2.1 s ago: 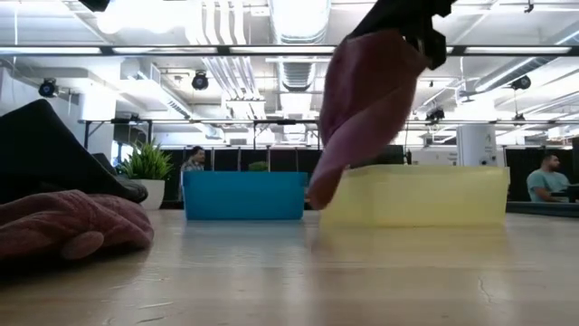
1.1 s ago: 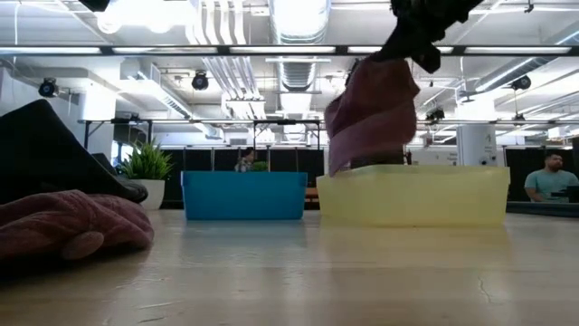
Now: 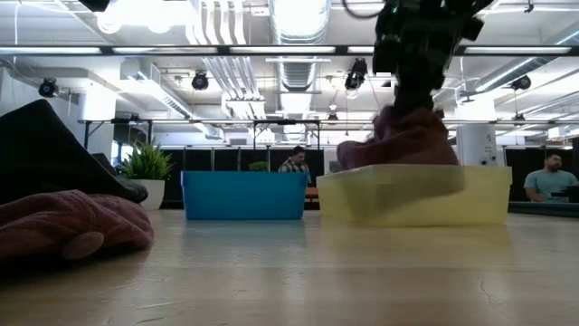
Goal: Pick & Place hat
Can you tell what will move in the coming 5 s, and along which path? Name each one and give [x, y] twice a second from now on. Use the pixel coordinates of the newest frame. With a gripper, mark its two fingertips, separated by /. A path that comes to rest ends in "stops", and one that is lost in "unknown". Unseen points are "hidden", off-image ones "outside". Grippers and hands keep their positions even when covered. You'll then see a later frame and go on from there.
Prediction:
maroon baseball cap: [403, 161] [375, 181] [375, 197] stops
translucent yellow bin: [413, 195] [396, 196] stops
black robot gripper: [393, 120]/[400, 120] [361, 148]/[368, 149] [353, 129]/[364, 137] [364, 160]/[373, 161] [372, 185]/[380, 182] [365, 172]/[372, 172] [316, 100]/[322, 111] [210, 28]/[225, 78] outside outside [0, 118]/[14, 168]

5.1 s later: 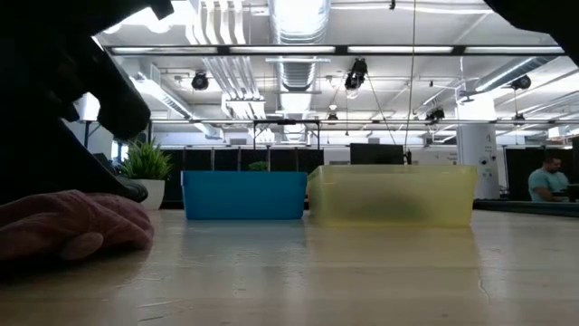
maroon baseball cap: [65, 226] [62, 228] [23, 144] [198, 108] [234, 132] [221, 167] [219, 191] [236, 196] stops
black robot gripper: [0, 118]/[14, 168] [0, 208]/[18, 208] outside outside outside outside [222, 103]/[236, 112] [267, 111]/[284, 121] [330, 0]/[398, 56] [399, 54]/[467, 135] [385, 113]/[412, 231]

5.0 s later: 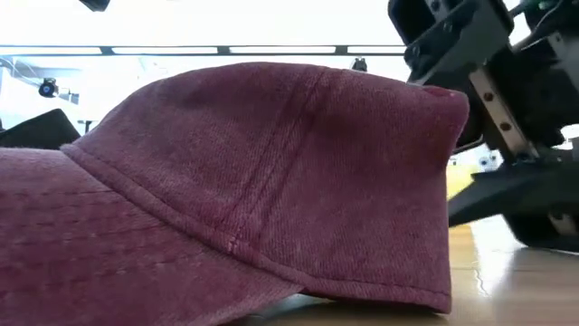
maroon baseball cap: [240, 197] [240, 197] [240, 197] [192, 205] [139, 204] [93, 196] [67, 180] [64, 175] [74, 169] [100, 158] [100, 157]
black robot gripper: [385, 113]/[412, 231] [348, 104]/[385, 204] [321, 118]/[375, 222] [276, 133]/[323, 229] [212, 145]/[260, 229] [144, 142]/[196, 209] [97, 104]/[144, 151] [122, 103]/[141, 125] [134, 99]/[147, 113] [152, 87]/[163, 95] [151, 84]/[162, 92]

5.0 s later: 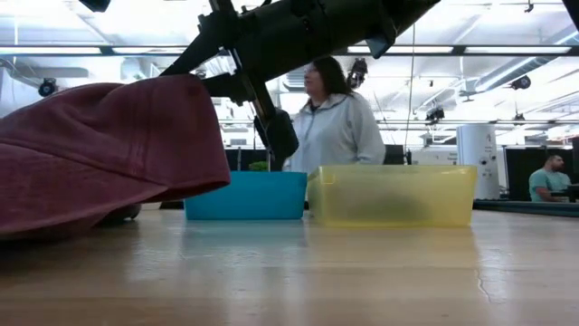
maroon baseball cap: [100, 157] [100, 157] [99, 156] [115, 151] [193, 125] [306, 94] [364, 99] [375, 129] [366, 149] [365, 160] [364, 165]
black robot gripper: [151, 84]/[162, 92] [150, 83]/[161, 91] [149, 81]/[160, 90] [158, 74]/[168, 81] [195, 42]/[204, 48] [279, 24]/[288, 29] [345, 35]/[354, 38] [372, 70]/[380, 72] [383, 109]/[390, 110] [394, 132]/[403, 133] [388, 133]/[398, 135]

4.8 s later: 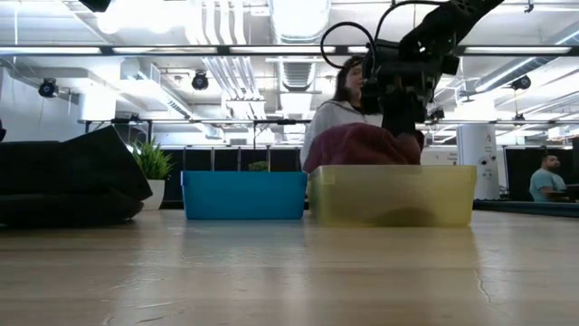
maroon baseball cap: [365, 166] [364, 164] [364, 164] [368, 165] [375, 167] stops
black robot gripper: [393, 139]/[404, 140] [382, 125]/[389, 128] [325, 99]/[330, 110] [311, 143]/[316, 149] [324, 177]/[331, 177] [321, 173]/[327, 173] [305, 156]/[310, 157] [283, 132]/[288, 136] [225, 92]/[230, 96] [129, 104]/[143, 116] [95, 133]/[104, 140]

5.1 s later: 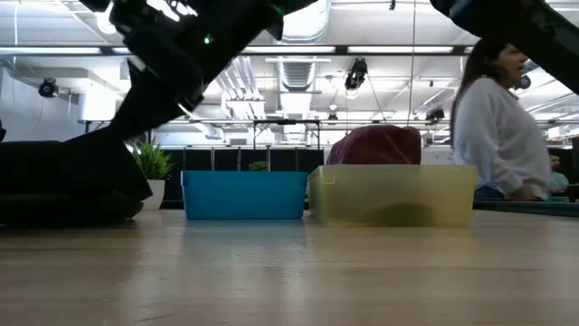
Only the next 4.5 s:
black baseball cap: [69, 168] [69, 168] [69, 168] [71, 155] [77, 125] [176, 51] [194, 59] [159, 107] [139, 175] [136, 206]
black robot gripper: [90, 139]/[98, 145] [89, 143]/[96, 150] [87, 147]/[94, 155] [88, 123]/[95, 132] [93, 57]/[101, 66] [149, 0]/[158, 0] outside [163, 32]/[176, 45] [147, 59]/[164, 91] [207, 121]/[222, 149]

